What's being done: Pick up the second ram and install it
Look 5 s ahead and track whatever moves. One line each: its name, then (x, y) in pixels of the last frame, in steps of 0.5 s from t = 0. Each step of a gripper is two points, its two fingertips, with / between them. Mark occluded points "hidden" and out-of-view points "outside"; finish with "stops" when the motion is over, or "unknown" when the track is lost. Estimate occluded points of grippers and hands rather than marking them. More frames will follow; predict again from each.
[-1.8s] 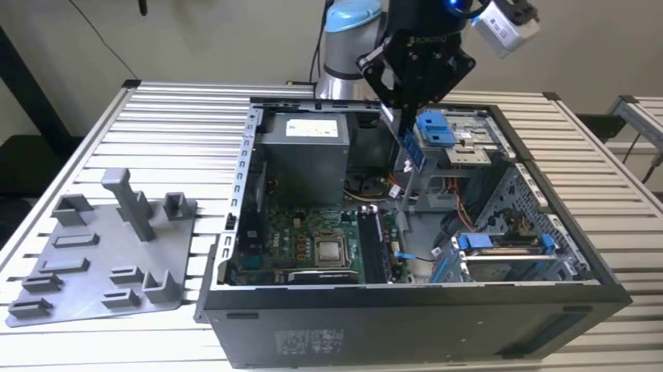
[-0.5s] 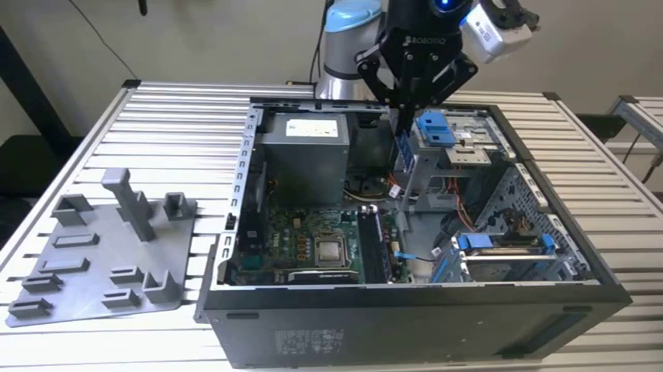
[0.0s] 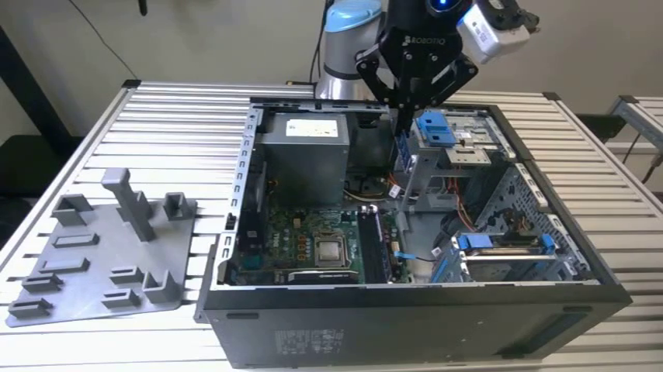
RAM stick: (402, 146) (402, 146) (402, 148) (401, 152) (400, 155) (399, 161) (399, 169) (398, 178) (396, 185) (394, 190) (394, 193)
gripper: (402, 131)/(398, 131) (402, 131)/(398, 131) (402, 133)/(398, 133) (401, 138)/(397, 138) (399, 141)/(396, 141) (398, 147)/(395, 147) (399, 157)/(396, 157) (398, 163)/(395, 163) (397, 168)/(394, 168) (396, 173)/(392, 172) (395, 174)/(392, 174)

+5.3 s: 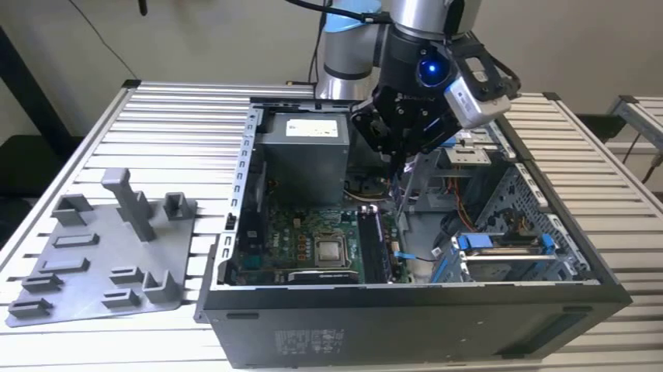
RAM stick: (394, 193) (394, 195) (393, 198) (391, 202) (388, 207) (383, 212) (381, 216) (379, 221) (378, 224) (377, 227) (376, 231)
gripper: (395, 174)/(392, 174) (395, 175)/(392, 175) (394, 177)/(391, 177) (393, 182)/(390, 182) (390, 187)/(387, 187) (384, 191)/(381, 191) (382, 195)/(379, 195) (381, 200)/(378, 200) (380, 203)/(377, 203) (378, 208)/(375, 208) (377, 211)/(374, 211)

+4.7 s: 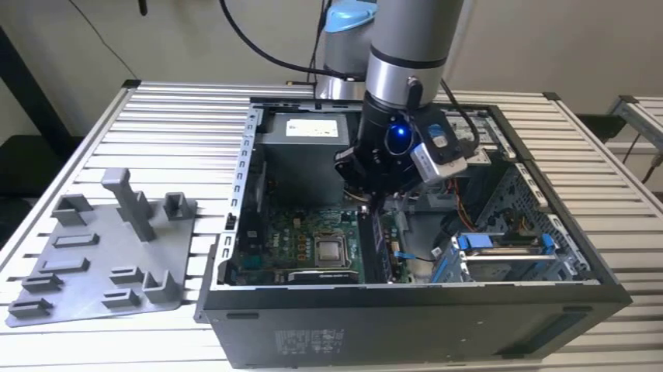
RAM stick: (376, 228) (375, 232) (375, 235) (374, 239) (374, 240) (373, 241) (373, 242) (373, 244) stops
gripper: (378, 209)/(375, 209) (376, 213)/(373, 213) (375, 217)/(372, 217) (373, 220)/(371, 220) (372, 223)/(369, 223) (372, 223)/(369, 223) (371, 225)/(369, 225) (372, 228)/(369, 228) stops

